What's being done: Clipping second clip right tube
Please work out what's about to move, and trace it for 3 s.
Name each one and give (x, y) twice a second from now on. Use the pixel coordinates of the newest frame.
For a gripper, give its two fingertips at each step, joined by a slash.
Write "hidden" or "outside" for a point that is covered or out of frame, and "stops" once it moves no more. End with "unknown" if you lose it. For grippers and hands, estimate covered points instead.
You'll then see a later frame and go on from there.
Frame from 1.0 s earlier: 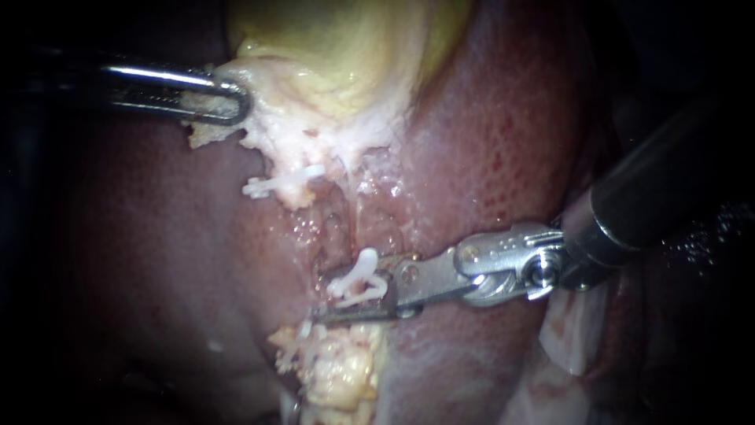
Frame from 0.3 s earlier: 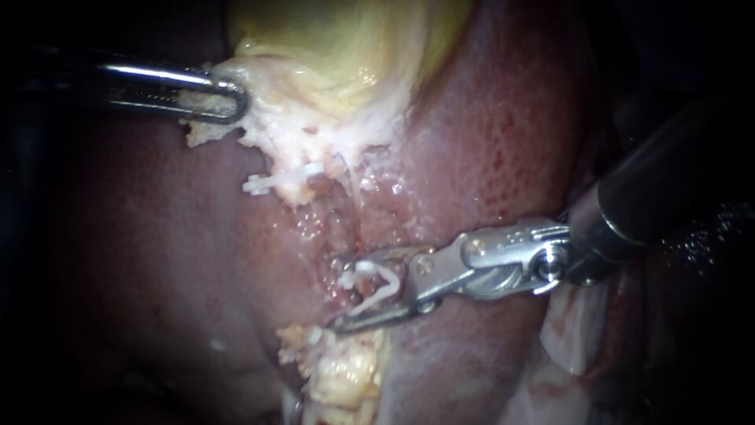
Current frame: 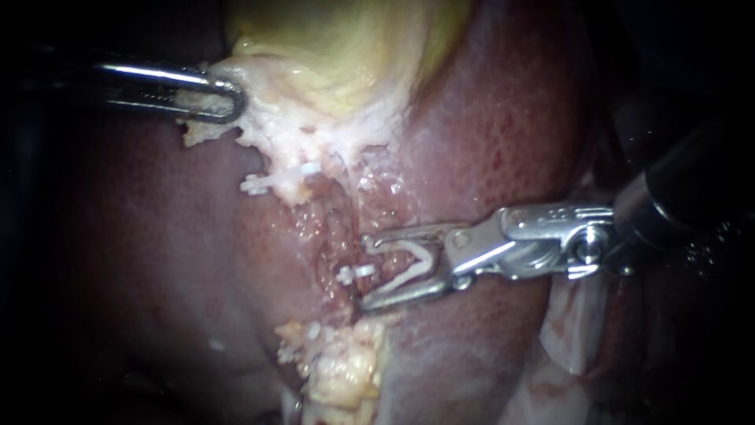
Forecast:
white surgical clip: (401, 264) (390, 254) (363, 263) (362, 272) (360, 280) (356, 284) (353, 287)
right gripper: (365, 242)/(359, 306) (359, 235)/(347, 292) (324, 248)/(314, 301) (320, 257)/(314, 308) (315, 266)/(314, 315) (310, 274)/(311, 304) (307, 281)/(308, 295)

